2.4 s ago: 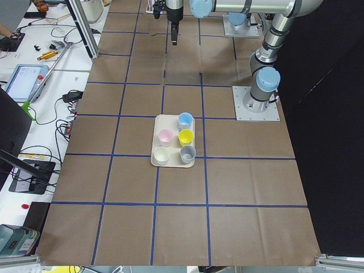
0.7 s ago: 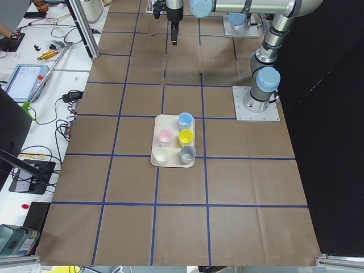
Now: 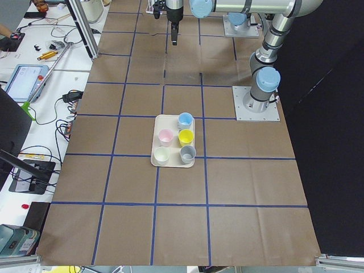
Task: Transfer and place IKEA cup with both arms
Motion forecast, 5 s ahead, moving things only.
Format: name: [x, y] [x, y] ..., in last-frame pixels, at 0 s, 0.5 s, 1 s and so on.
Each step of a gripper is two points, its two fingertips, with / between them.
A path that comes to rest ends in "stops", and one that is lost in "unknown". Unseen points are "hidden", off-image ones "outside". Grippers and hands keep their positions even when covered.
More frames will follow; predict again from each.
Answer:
robot's left gripper: [175, 45]/[176, 34] [175, 45]/[176, 34] [175, 45]/[176, 34] [175, 45]/[176, 34] [175, 45]/[176, 34] [175, 45]/[176, 34] [175, 45]/[176, 33] [174, 44]/[175, 30] [175, 48]/[178, 31] [175, 38]/[176, 20] [170, 20]/[171, 1]
robot's right gripper: outside outside outside outside outside outside outside outside/[177, 1] stops

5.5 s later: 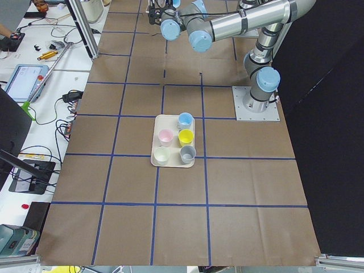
light blue cup: [175, 2] hidden hidden hidden hidden hidden hidden hidden hidden [173, 35] [170, 64]
robot's left gripper: [169, 15]/outside [172, 13]/outside [172, 8]/outside [170, 6]/outside [171, 3]/outside outside outside outside [174, 1]/[175, 1] [176, 32]/[176, 32] [176, 64]/[177, 63]
robot's right gripper: outside/[176, 2] outside/[175, 1] outside/[175, 1] outside/[175, 1] outside/[175, 1] outside/[175, 1] outside/[175, 1] outside outside outside outside

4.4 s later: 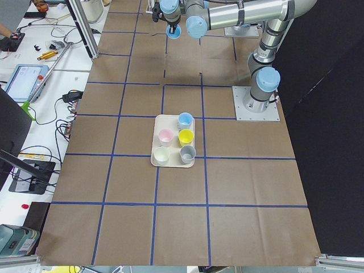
light blue cup: [173, 32] [170, 61] [167, 90] [165, 112] [166, 115] [167, 118] stops
robot's left gripper: [176, 28]/[176, 27] [177, 60]/[177, 60] [172, 89]/[172, 89] [165, 109]/[165, 109] [166, 114]/[166, 113] [167, 115]/[167, 114] [166, 117]/[167, 112] [164, 109]/[166, 98] [165, 79]/[169, 67] [166, 52]/[170, 41] [166, 41]/[169, 31]

